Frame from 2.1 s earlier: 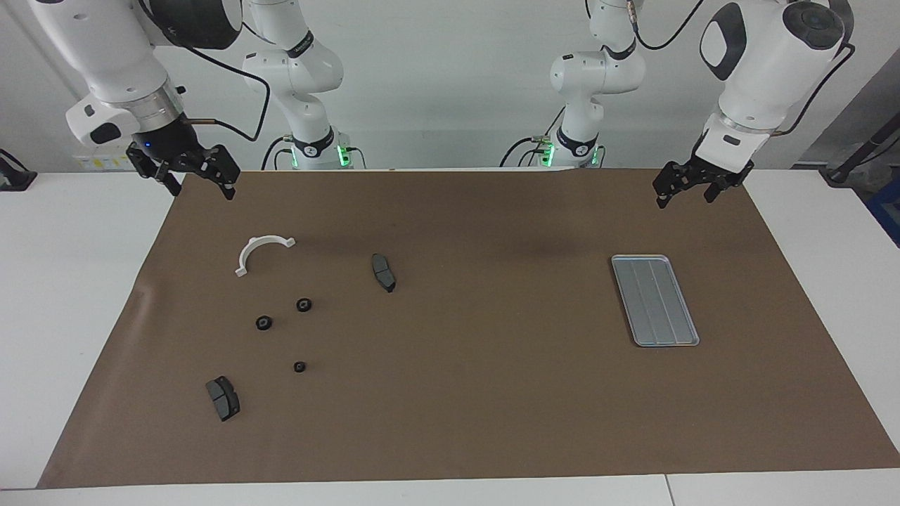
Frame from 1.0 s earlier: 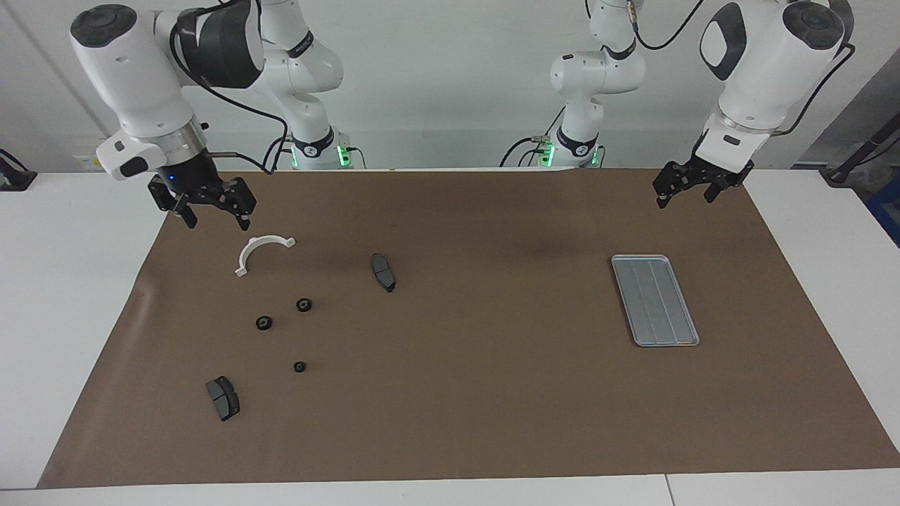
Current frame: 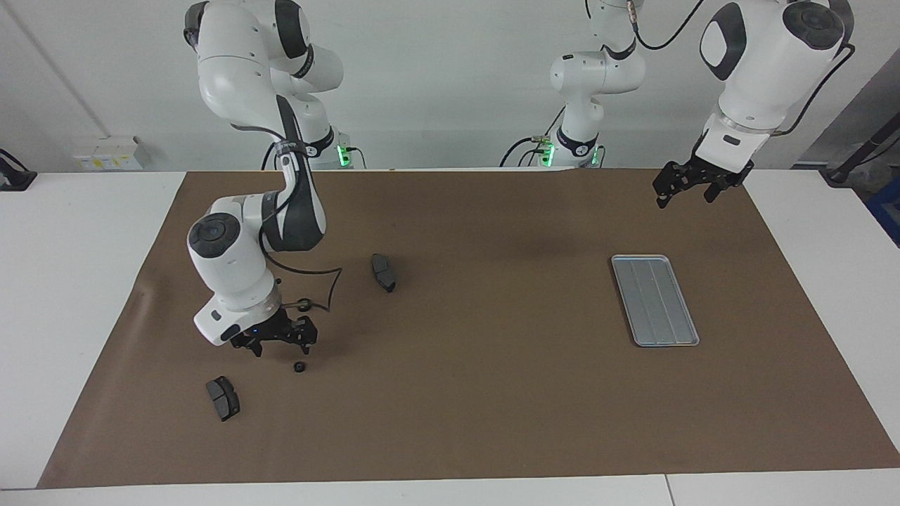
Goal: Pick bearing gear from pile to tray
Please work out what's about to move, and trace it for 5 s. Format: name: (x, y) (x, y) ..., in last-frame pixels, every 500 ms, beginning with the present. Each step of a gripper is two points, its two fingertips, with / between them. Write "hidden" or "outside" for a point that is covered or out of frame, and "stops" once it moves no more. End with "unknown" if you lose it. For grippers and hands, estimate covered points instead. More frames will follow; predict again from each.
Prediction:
small black bearing gear: (300, 367) (300, 367) (300, 367) (299, 367) (299, 366) (314, 356) (399, 316) (462, 299) (477, 301) stops
robot's right gripper: (260, 353)/(304, 352) (272, 366)/(314, 364) (285, 367)/(314, 365) (288, 366)/(312, 365) (292, 367)/(302, 366) (306, 355)/(317, 355) (401, 311)/(411, 313) (463, 300)/(472, 302) (474, 298)/(485, 300) (457, 293)/(493, 301) (386, 297)/(428, 308)

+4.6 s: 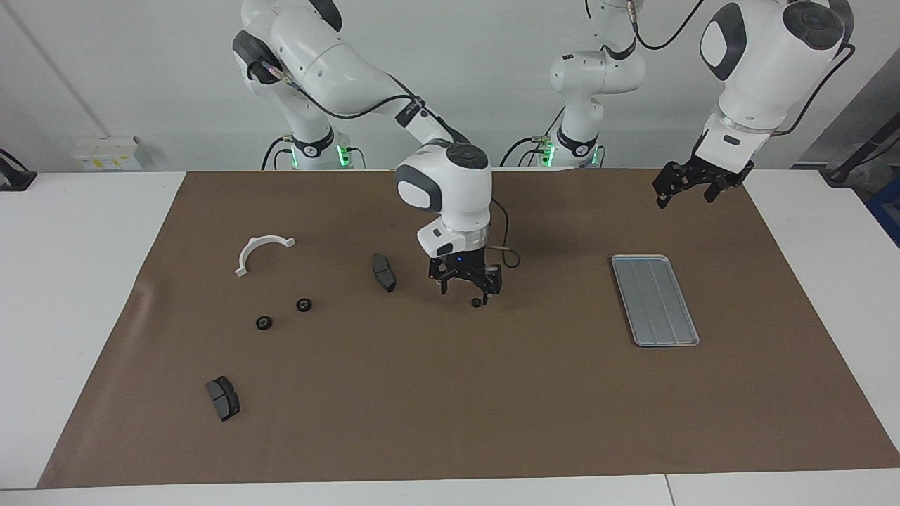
black bearing gear: (263, 323) (263, 323) (263, 323) (263, 323) (263, 323) (263, 323) (263, 323) (263, 323) (275, 317) (309, 308) (343, 304)
robot's left gripper: (664, 204)/(708, 198) (658, 202)/(702, 195) (615, 217)/(657, 212) (520, 261)/(560, 255) (475, 302)/(513, 295) (470, 313)/(508, 306) (462, 305)/(499, 301) (465, 304)/(492, 301) (466, 304)/(484, 302) (468, 302)/(478, 301) (476, 305)/(485, 304)
robot's right gripper: (443, 294)/(481, 304) (363, 303)/(406, 313) (280, 320)/(326, 323) (245, 325)/(289, 323) (241, 323)/(281, 315) (249, 323)/(276, 318) (252, 325)/(274, 320) (257, 325)/(272, 322) (265, 316)/(281, 314) (302, 307)/(317, 307) (337, 302)/(352, 302)

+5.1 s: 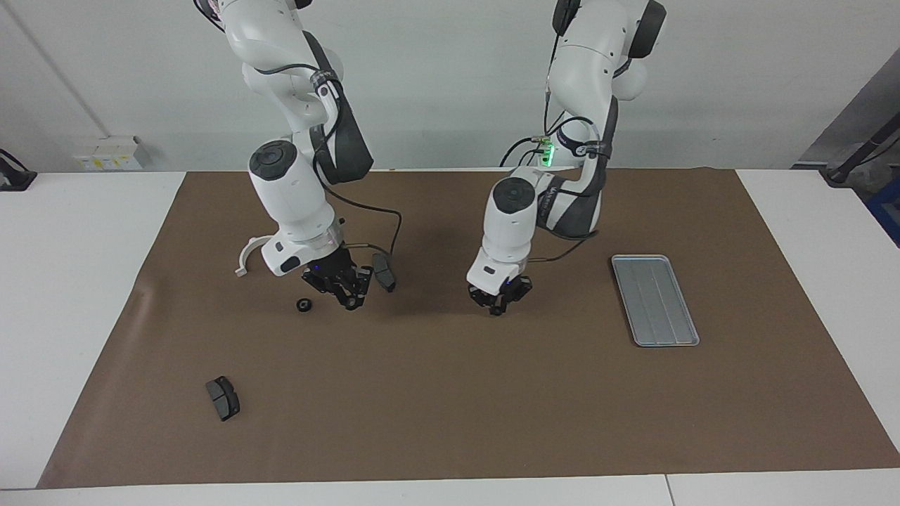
small black bearing gear: (496, 311) (610, 325) (654, 315) stops
black bearing gear: (352, 304) (416, 305) (480, 318) stops
robot's left gripper: (494, 312)/(504, 311) (607, 324)/(617, 323) (653, 315)/(663, 314) (641, 313)/(668, 312) (597, 316)/(630, 315) (512, 307)/(546, 312) (469, 318)/(503, 326) (467, 319)/(497, 329) (468, 322)/(496, 332) (467, 322)/(490, 331) (474, 321)/(487, 326)
robot's right gripper: (345, 302)/(360, 303) (411, 304)/(425, 306) (472, 318)/(486, 321) (473, 316)/(496, 321) (444, 318)/(482, 328) (362, 319)/(404, 329) (295, 317)/(339, 314) (284, 314)/(322, 301) (289, 308)/(326, 295) (293, 310)/(321, 301) (294, 310)/(320, 301)

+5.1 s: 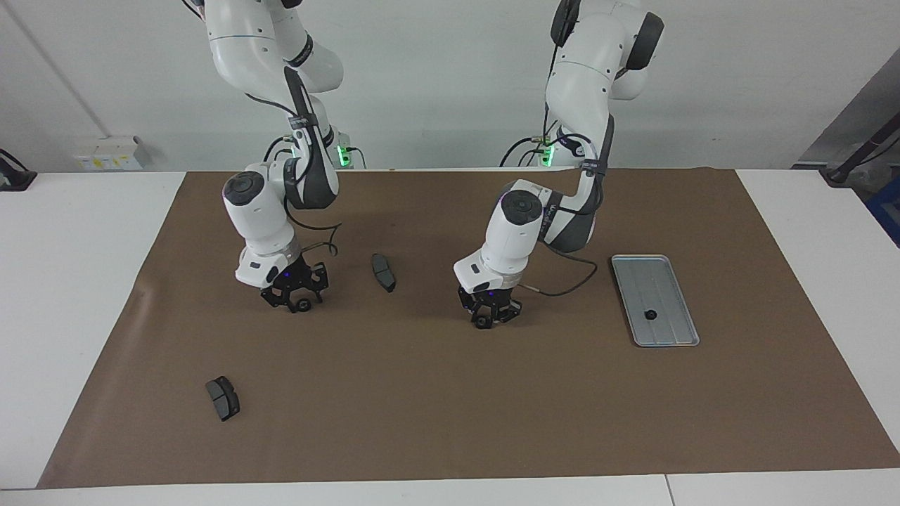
black bearing gear: (482, 322) (542, 326) (647, 310) (655, 284) stops
black bearing gear: (304, 305) (304, 305) (305, 304) (333, 295) (406, 293) (460, 302) (475, 314) stops
robot's left gripper: (474, 320)/(488, 325) (534, 328)/(550, 331) (647, 309)/(663, 311) (650, 280)/(664, 283) (642, 277)/(677, 284) (612, 287)/(651, 290) (591, 294)/(630, 295) (575, 297)/(614, 297) (519, 314)/(559, 313) (475, 315)/(515, 319) (464, 312)/(503, 317)
robot's right gripper: (293, 310)/(319, 301) (293, 310)/(316, 301) (296, 308)/(310, 303) (326, 297)/(341, 296) (400, 290)/(415, 291) (458, 306)/(472, 309) (468, 315)/(482, 317) (449, 312)/(486, 319) (378, 320)/(420, 330) (291, 314)/(338, 323) (220, 280)/(271, 284)

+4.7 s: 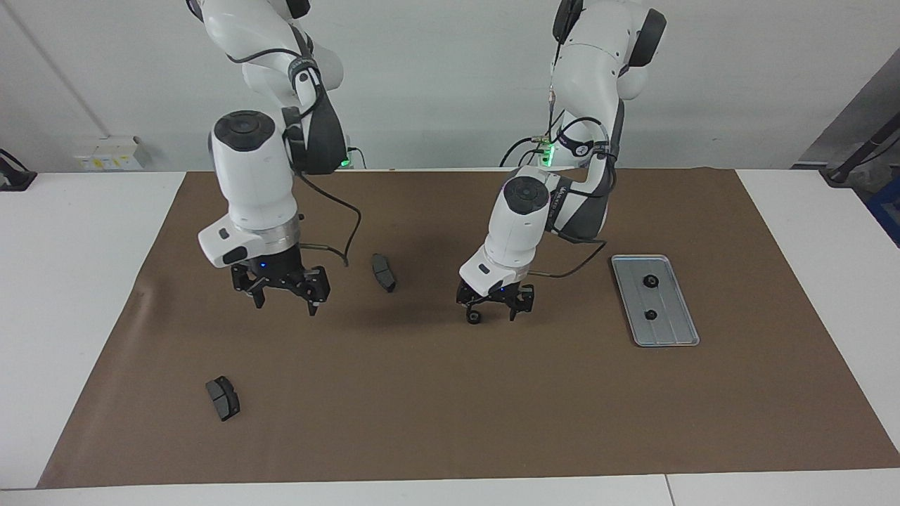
black bearing gear: (474, 316) (474, 316) (474, 316) (474, 316) (473, 316) (473, 318) (518, 332) (607, 329) (649, 300) (641, 283) (635, 284)
robot's left gripper: (469, 313)/(509, 318) (461, 310)/(499, 316) (454, 307)/(487, 313) (459, 309)/(485, 314) (462, 312)/(480, 315) (464, 313)/(478, 315) (497, 326)/(511, 327) (606, 331)/(621, 330) (653, 292)/(667, 294) (632, 273)/(646, 275) (628, 278)/(650, 281)
robot's right gripper: (260, 304)/(309, 311) (190, 257)/(241, 260) (172, 197)/(223, 201) (175, 198)/(225, 202) (178, 194)/(228, 197) stops

